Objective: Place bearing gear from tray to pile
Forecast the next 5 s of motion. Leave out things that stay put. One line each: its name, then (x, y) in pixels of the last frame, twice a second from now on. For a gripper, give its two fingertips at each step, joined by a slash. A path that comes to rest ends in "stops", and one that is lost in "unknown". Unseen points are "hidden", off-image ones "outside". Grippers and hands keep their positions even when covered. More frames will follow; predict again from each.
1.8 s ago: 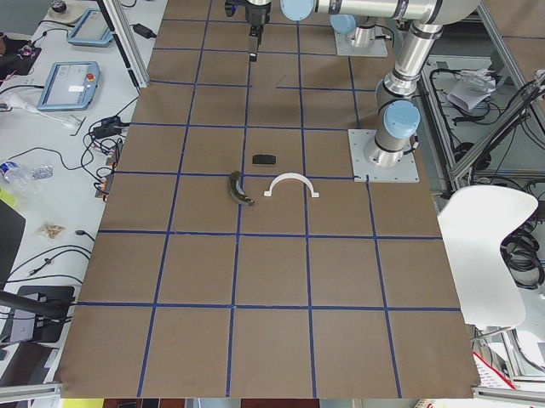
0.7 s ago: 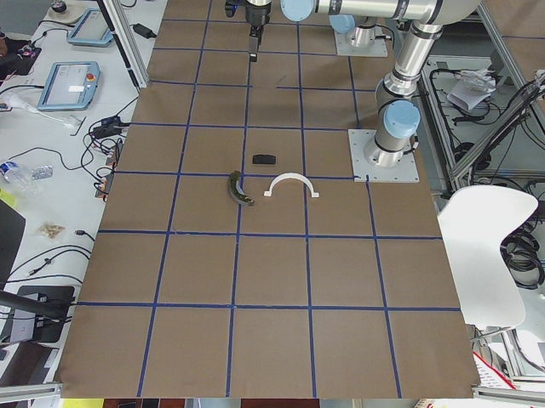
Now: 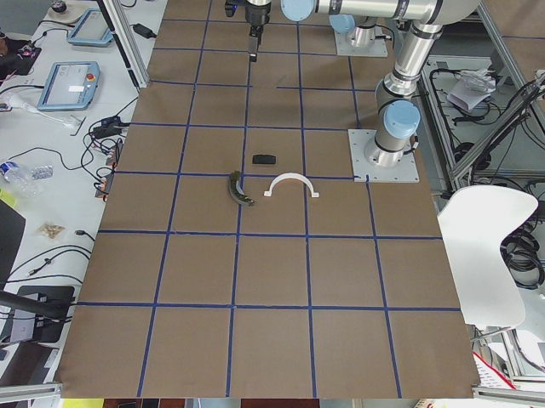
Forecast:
robot's right gripper: outside outside outside outside outside outside (232, 12)/(229, 10) (238, 40)/(236, 37) (258, 73)/(257, 70) (269, 86)/(266, 78) (251, 56)/(245, 44)

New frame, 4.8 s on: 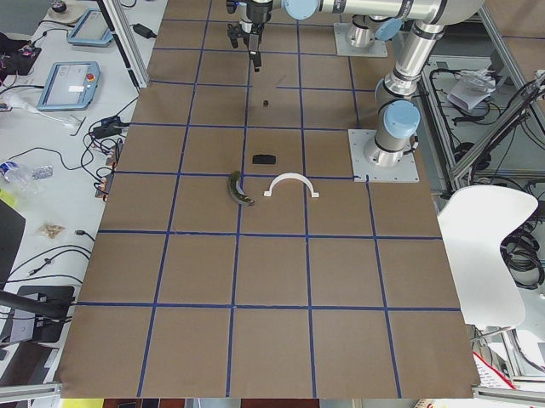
small black bearing gear: (266, 103) (266, 103) (266, 103) (266, 103) (266, 103) (265, 102) (262, 102) (256, 106) (249, 128) (243, 150) (248, 158)
robot's left gripper: (253, 61)/(258, 45) (258, 73)/(260, 57) (264, 82)/(265, 67) (269, 102)/(269, 88) (267, 109)/(267, 95) (265, 108)/(265, 95) (264, 105)/(264, 101) (256, 107)/(256, 103) (246, 128)/(247, 124) (245, 156)/(246, 152) (254, 171)/(255, 166)
robot's right gripper: (258, 72)/(254, 59) (244, 28)/(236, 17) outside outside outside outside outside outside stops

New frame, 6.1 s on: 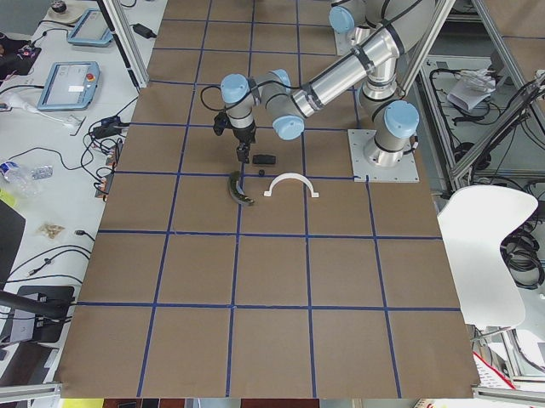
robot's left gripper: (248, 164)/(254, 146) (252, 118)/(257, 99) (263, 82)/(267, 64) (272, 69)/(274, 52) (273, 68)/(275, 52) (272, 68)/(274, 52) (271, 68)/(274, 52) (271, 70)/(273, 53) (274, 72)/(274, 56) (276, 78)/(276, 63) (276, 92)/(276, 78)
robot's right gripper: outside outside outside (245, 11)/(244, 8) (258, 49)/(258, 46) (270, 78)/(270, 74) (269, 89)/(269, 84) (253, 69)/(254, 56) (240, 21)/(238, 8) outside outside

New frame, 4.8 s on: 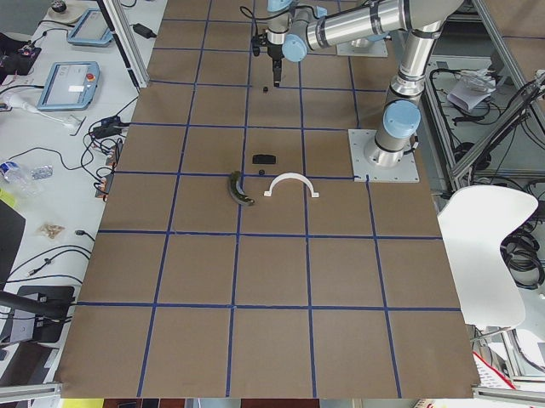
small black bearing gear: (266, 89) (266, 89) (266, 89) hidden hidden hidden (266, 91) (268, 108) (269, 139) (271, 158) (273, 162)
robot's left gripper: (277, 89)/(276, 74) (272, 93)/(273, 78) (269, 93)/(270, 79) (267, 95)/(268, 81) (267, 96)/(268, 83) (267, 93)/(267, 87) (266, 90)/(267, 87) (270, 106)/(270, 102) (272, 140)/(272, 136) (273, 169)/(273, 165) (277, 172)/(277, 167)

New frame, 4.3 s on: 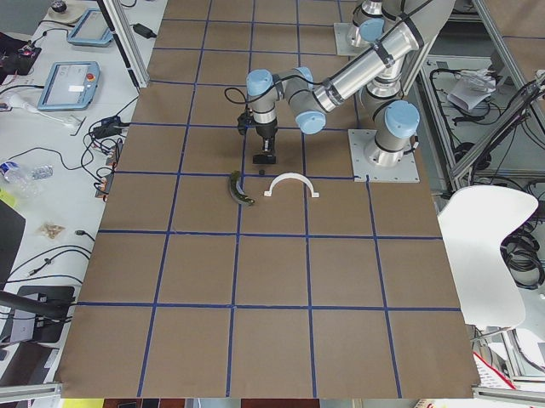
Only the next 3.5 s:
small black bearing gear: (270, 156) (272, 160) (274, 165) stops
robot's left gripper: (272, 159)/(273, 155) (275, 172)/(275, 167) (278, 172)/(279, 168) (278, 171)/(278, 166) (276, 173)/(277, 159) (265, 154)/(267, 135) (254, 83)/(256, 66) (264, 56)/(264, 41)

